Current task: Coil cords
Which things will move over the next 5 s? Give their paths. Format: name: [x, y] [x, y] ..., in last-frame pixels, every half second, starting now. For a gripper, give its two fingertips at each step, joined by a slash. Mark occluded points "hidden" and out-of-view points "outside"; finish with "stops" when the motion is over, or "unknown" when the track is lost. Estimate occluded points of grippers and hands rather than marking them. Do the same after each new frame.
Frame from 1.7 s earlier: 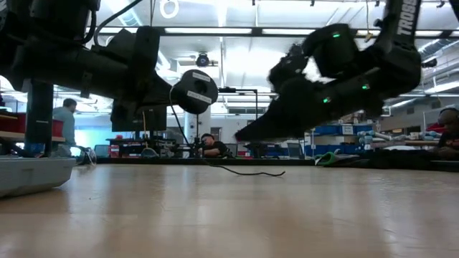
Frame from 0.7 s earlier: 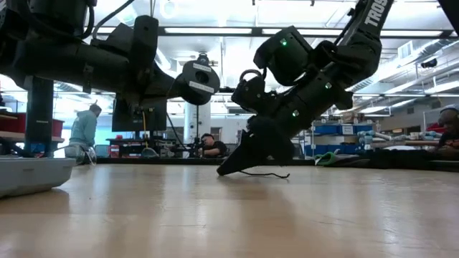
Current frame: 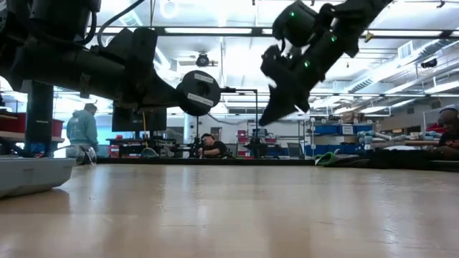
black spool: [198, 93] [198, 95] [198, 97] [198, 100] [194, 105] [191, 113] [189, 122] [187, 132] [186, 133] [188, 129] [189, 125]
thin black cord: [217, 116] [208, 106] [198, 96] [192, 93] [199, 121] [195, 134] [183, 135] [171, 137] stops
robot's left gripper: [187, 100]/[187, 100] [185, 107]/[185, 107] [189, 107]/[189, 107] [188, 102]/[188, 102] [188, 103]/[188, 103] [177, 127]/[177, 127] [175, 139]/[175, 139] [175, 140]/[175, 140] [175, 139]/[175, 139] [180, 131]/[180, 131] [181, 130]/[181, 130]
robot's right gripper: [261, 125]/[261, 125] [242, 81]/[242, 81] [207, 74]/[207, 74] [185, 81]/[185, 81] [192, 133]/[193, 133] [210, 157]/[211, 157] [220, 171]/[220, 171] [229, 177]/[230, 178] [235, 171]/[236, 172] [192, 166]/[194, 167] [152, 172]/[159, 171]

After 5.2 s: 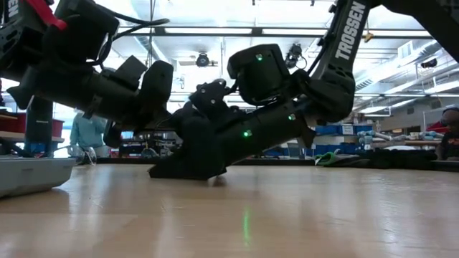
black spool: [190, 123] [192, 120] [196, 116] [193, 132] [194, 133] [196, 133] [199, 133] [202, 133] [202, 133] [206, 120] [209, 111]
thin black cord: [169, 135] [183, 140] [212, 140] [209, 142] [202, 134] [198, 129] [198, 129] [197, 129] [197, 129] [201, 119] [203, 113]
robot's left gripper: [182, 126]/[182, 126] [182, 125]/[182, 125] [185, 122]/[185, 122] [180, 136]/[180, 136] [180, 139]/[180, 139] [186, 136]/[186, 136] [190, 139]/[190, 139] [191, 137]/[191, 137] [192, 134]/[192, 134] [196, 126]/[196, 126] [203, 120]/[203, 120]
robot's right gripper: [154, 175]/[156, 174] [190, 182]/[190, 182] [253, 167]/[253, 167] [242, 143]/[242, 143] [215, 109]/[215, 109] [203, 128]/[203, 128] [190, 118]/[190, 118] [187, 115]/[187, 115] [193, 125]/[193, 125] [188, 115]/[188, 115] [194, 125]/[194, 125]

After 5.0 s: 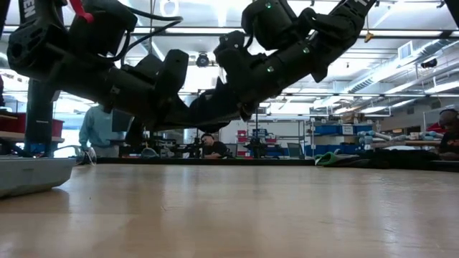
black spool: [209, 111] [207, 109] [207, 116] [208, 124] [209, 129] [213, 127] [219, 114] [220, 114] [223, 123] [228, 142] [234, 160]
thin black cord: [203, 113] [204, 113] [205, 119] [206, 127] [208, 131] [212, 129] [218, 116] [220, 116] [222, 125] [229, 142] [235, 160]
robot's left gripper: [203, 120]/[203, 120] [200, 120]/[200, 120] [196, 128]/[196, 128] [197, 136]/[197, 136] [198, 142]/[198, 142] [200, 141]/[200, 141] [212, 125]/[212, 125] [212, 126]/[213, 124] [200, 137]/[203, 132] [186, 139]/[189, 133] [185, 140]/[188, 134]
robot's right gripper: [194, 125]/[194, 125] [220, 156]/[221, 156] [235, 169]/[236, 169] [240, 171]/[241, 172] [259, 153]/[260, 155] [240, 121]/[240, 127] [237, 109]/[236, 116] [236, 110]/[236, 110] [237, 115]/[237, 115] [249, 142]/[249, 142] [249, 140]/[251, 145]

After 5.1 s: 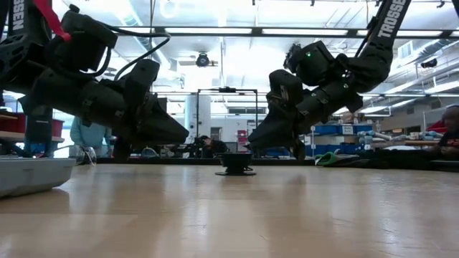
robot's left gripper: [185, 140]/[188, 134] [178, 141]/[180, 136] [161, 119]/[161, 114] [178, 101]/[177, 96] [206, 110]/[205, 105] [191, 80]/[191, 78] [165, 83]/[165, 82] [173, 63]/[172, 61] [189, 92]/[189, 91] [197, 107]/[200, 105] [196, 110]/[199, 108]
robot's right gripper: [249, 140]/[251, 146] [264, 122]/[264, 128] [305, 120]/[305, 121] [314, 129]/[314, 129] [335, 135]/[335, 135] [373, 140]/[373, 140] [321, 118]/[321, 118] [322, 128]/[322, 129] [288, 108]/[290, 111] [260, 113]/[266, 116] [237, 148]/[242, 147]

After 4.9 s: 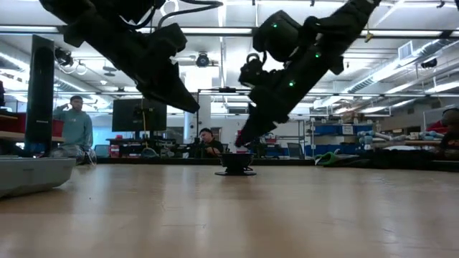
black spool: [235, 164] [244, 163] [264, 163] [269, 162] stops
thin black cord: [237, 163] [245, 163] [265, 163] [269, 162] stops
robot's left gripper: [196, 110]/[199, 108] [198, 112]/[201, 110] [226, 134]/[230, 133] [236, 126]/[240, 125] [235, 127]/[240, 125] [234, 128]/[239, 127] [235, 127]/[240, 126] [235, 127]/[240, 125] [235, 127]/[240, 125] stops
robot's right gripper: [238, 144]/[243, 142] [243, 157]/[249, 155] [264, 157]/[268, 157] [267, 155]/[271, 155] [273, 120]/[277, 122] [321, 111]/[325, 113] [302, 104]/[306, 109] [279, 120]/[284, 122] [276, 121]/[281, 124] [273, 130]/[284, 132] [270, 139]/[283, 139]

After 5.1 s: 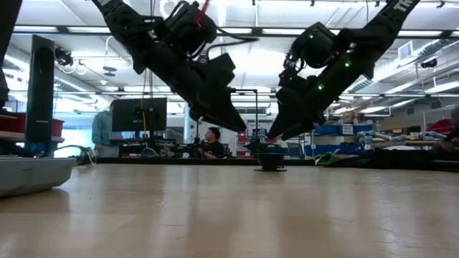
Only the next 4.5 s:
robot's left gripper: [241, 130]/[245, 128] [247, 137]/[253, 136] [250, 140]/[256, 140] [244, 145]/[249, 146] [248, 156]/[250, 156] [246, 156]/[246, 156] [236, 165]/[236, 165] [229, 138]/[230, 138] [243, 128]/[245, 127] [240, 129]/[249, 125]
robot's right gripper: [269, 137]/[282, 139] [273, 141]/[287, 144] [266, 154]/[279, 157] [265, 152]/[278, 156] [263, 151]/[277, 155] [264, 152]/[278, 156] [268, 155]/[278, 160] [265, 132]/[273, 140] [299, 124]/[308, 129] [318, 117]/[329, 122]

